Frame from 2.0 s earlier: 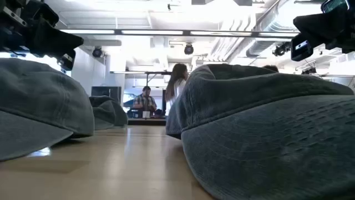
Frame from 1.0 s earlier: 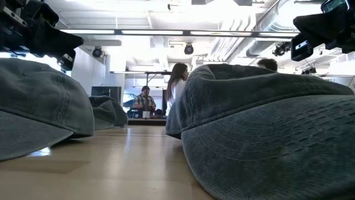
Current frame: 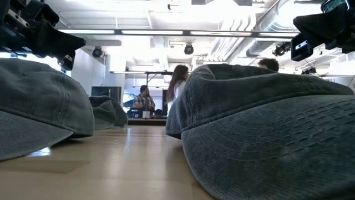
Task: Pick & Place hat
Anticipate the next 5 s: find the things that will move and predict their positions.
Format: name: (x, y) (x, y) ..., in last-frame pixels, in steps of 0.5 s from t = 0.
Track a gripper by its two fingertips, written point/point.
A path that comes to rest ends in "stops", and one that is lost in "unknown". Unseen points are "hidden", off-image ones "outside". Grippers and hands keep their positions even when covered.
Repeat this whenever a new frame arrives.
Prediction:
grey baseball cap: hidden hidden hidden hidden hidden hidden hidden hidden (335, 38) (274, 7) (222, 5)
robot's left gripper: (84, 46)/(84, 46) (83, 46)/(83, 46) (83, 46)/(83, 46) (83, 46)/(83, 46) (84, 47)/(84, 46) (84, 47)/(84, 47) (84, 47)/(84, 47) (93, 36)/(93, 36) (132, 6)/(132, 6) outside outside
robot's right gripper: (295, 33)/(294, 34) (292, 34)/(291, 34) (284, 24)/(284, 25) (322, 18)/(322, 19) outside outside outside outside outside outside outside

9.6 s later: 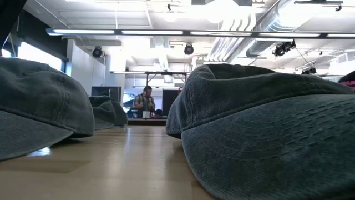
grey baseball cap: hidden hidden hidden hidden hidden hidden hidden hidden (217, 18) (231, 12) (226, 8)
robot's right gripper: outside outside outside outside outside outside outside outside outside/(228, 4) outside outside

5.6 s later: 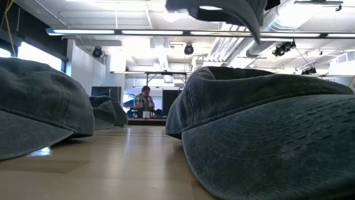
grey baseball cap: (225, 6) (227, 14) (226, 12) (235, 7) (237, 12) (238, 15) (244, 3) hidden hidden hidden hidden

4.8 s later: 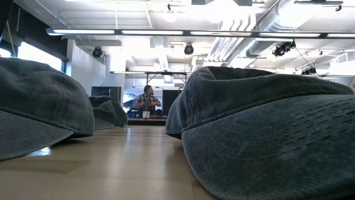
grey baseball cap: hidden hidden hidden hidden hidden (258, 3) (230, 16) (215, 40) (219, 59) (222, 75) hidden
robot's left gripper: outside outside outside outside outside outside outside (210, 16)/(210, 16) (215, 44)/(215, 44) (216, 62)/(216, 62) (213, 75)/(213, 75)
robot's right gripper: outside outside outside outside outside outside outside (218, 33)/(218, 33) (223, 52)/(223, 52) (225, 71)/(225, 71) (226, 82)/(226, 82)

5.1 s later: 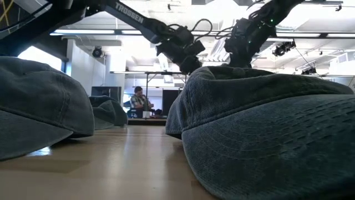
robot's left gripper: (211, 79)/(210, 79) (202, 78)/(202, 77) (201, 64)/(201, 62) (201, 61)/(201, 58) (197, 57)/(198, 54) (195, 61)/(195, 57) (194, 61)/(194, 57) (196, 60)/(196, 56) (197, 64)/(199, 62) (200, 76)/(201, 76) (203, 84)/(203, 84)
robot's right gripper: (226, 84)/(226, 84) (227, 80)/(227, 80) (222, 85)/(222, 85) (223, 88)/(224, 92) (222, 87)/(223, 91) (223, 85)/(224, 93) (225, 89)/(226, 93) (221, 85)/(222, 88) (222, 72)/(221, 73) (223, 72)/(223, 74) (225, 81)/(225, 83)

